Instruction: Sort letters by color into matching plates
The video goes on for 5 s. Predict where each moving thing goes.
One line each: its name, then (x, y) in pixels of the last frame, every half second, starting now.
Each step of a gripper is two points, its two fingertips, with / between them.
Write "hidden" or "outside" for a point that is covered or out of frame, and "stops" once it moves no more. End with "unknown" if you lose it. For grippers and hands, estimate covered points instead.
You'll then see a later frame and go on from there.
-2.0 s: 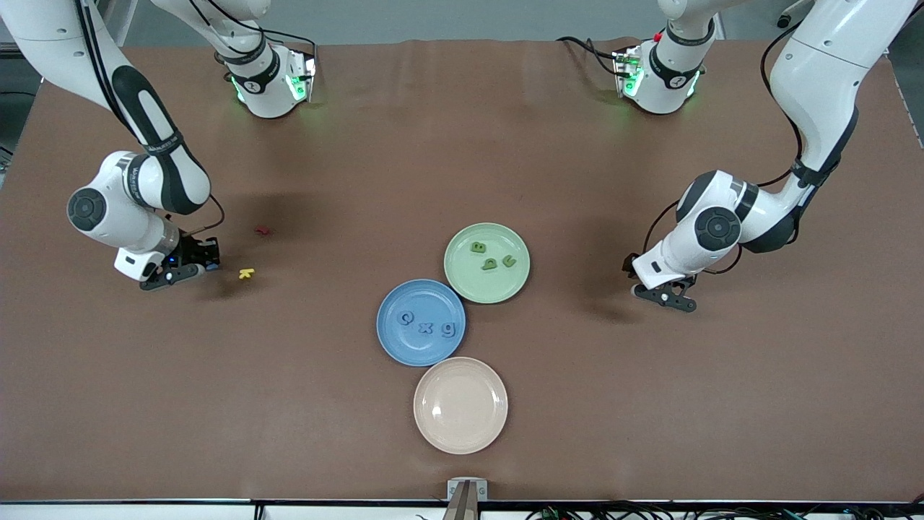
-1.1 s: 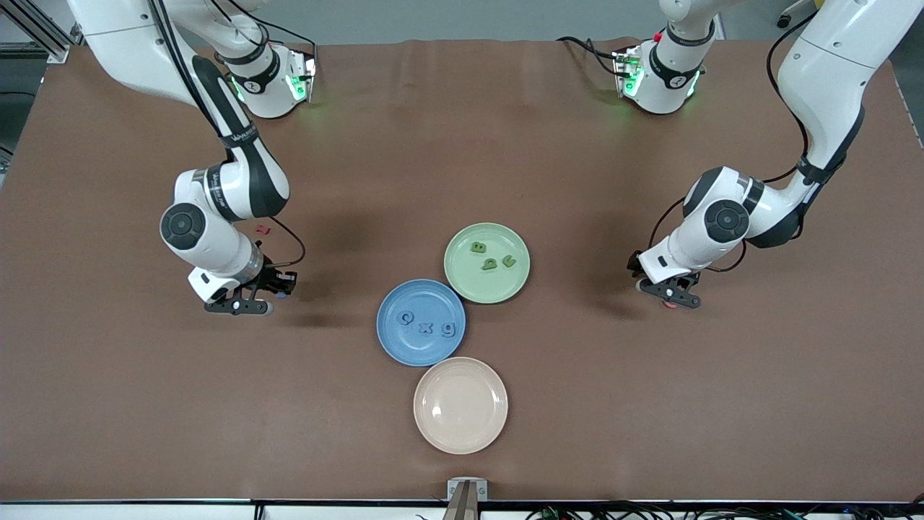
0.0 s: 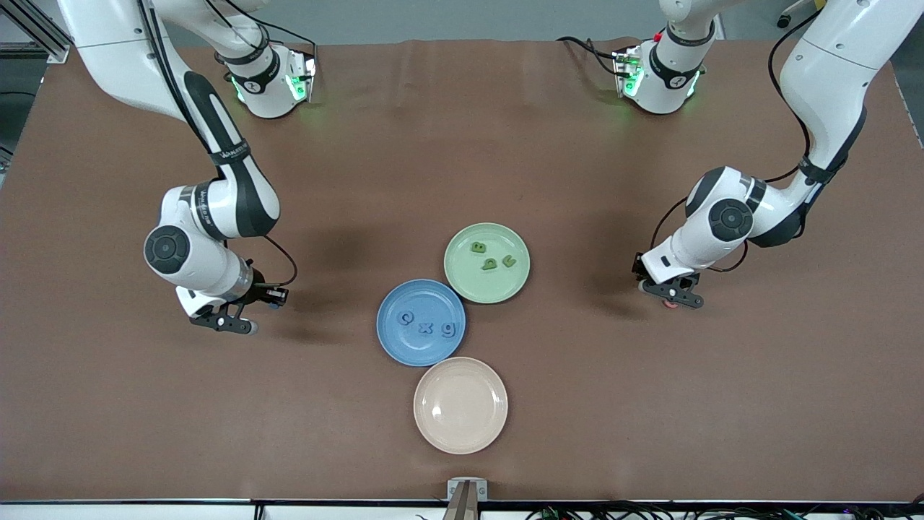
blue letter: (274, 306) (277, 310) (305, 316) (359, 318) (401, 312) (415, 310) (427, 307) stops
robot's left gripper: (640, 278)/(663, 285) (644, 280)/(660, 285) (645, 281)/(659, 286) (618, 278)/(632, 280) (558, 255)/(572, 256) (506, 239)/(521, 238) (486, 245)/(500, 244) (484, 244)/(497, 243) (488, 240)/(501, 239) (482, 245)/(514, 242) (505, 279)/(543, 271)
robot's right gripper: (270, 300)/(281, 302) (275, 305)/(285, 307) (301, 310)/(311, 314) (353, 314)/(363, 319) (391, 304)/(400, 310) (423, 300)/(431, 307) (423, 299)/(431, 306) (422, 299)/(432, 307) (412, 290)/(439, 313) (395, 296)/(423, 321) (322, 300)/(358, 318)

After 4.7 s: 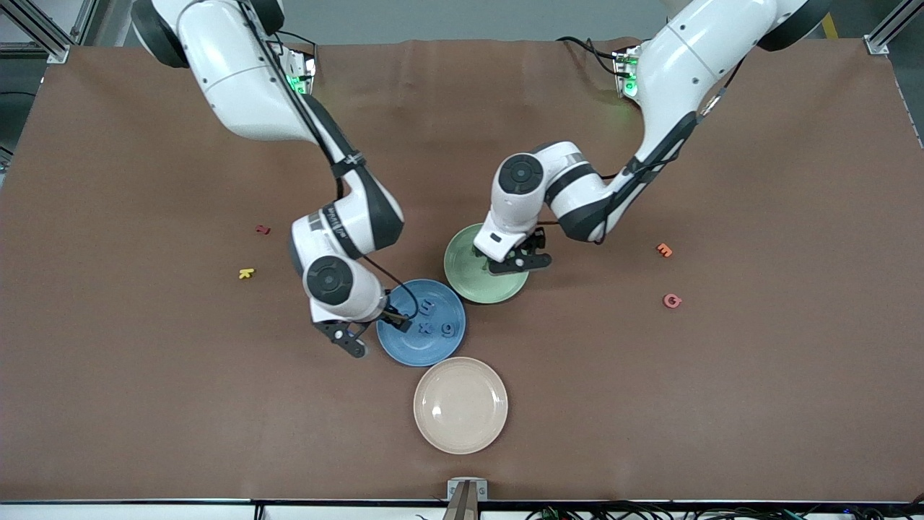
robot's left gripper: (490, 258)/(526, 253) (514, 286)/(553, 279) (536, 292)/(575, 288) (591, 294)/(631, 293) (658, 296)/(700, 297) (715, 296)/(761, 296) (773, 264)/(823, 262) (797, 234)/(854, 233) stops
robot's right gripper: (367, 298)/(398, 321) (265, 300)/(305, 314) (165, 282)/(213, 286) (99, 256)/(150, 259) (61, 243)/(116, 246) (64, 230)/(118, 231) (79, 222)/(135, 222) (62, 217)/(120, 218) (54, 209)/(113, 209) (45, 185)/(105, 186) (46, 163)/(106, 164)

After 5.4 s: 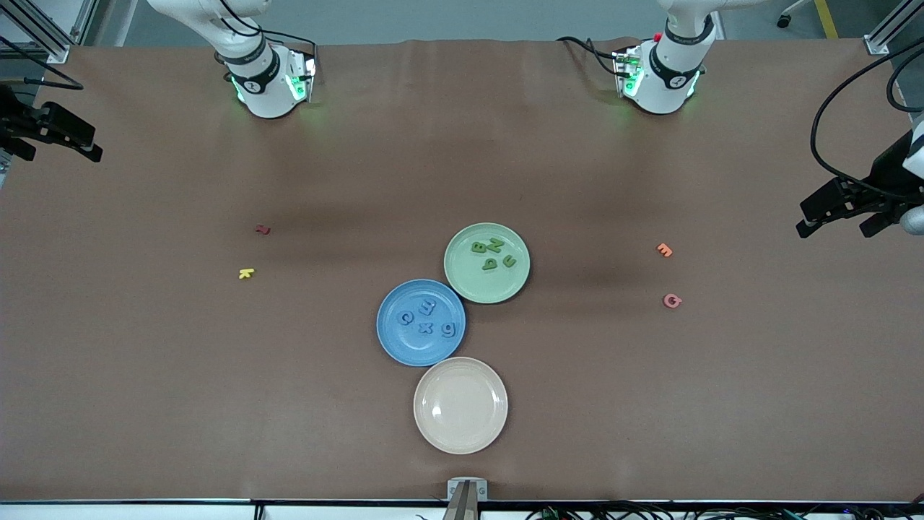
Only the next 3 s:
robot's left gripper: (801, 234)/(860, 234) (797, 235)/(855, 235) (798, 235)/(856, 234) (801, 234)/(859, 233) (788, 219)/(846, 220) (792, 216)/(851, 217) unknown

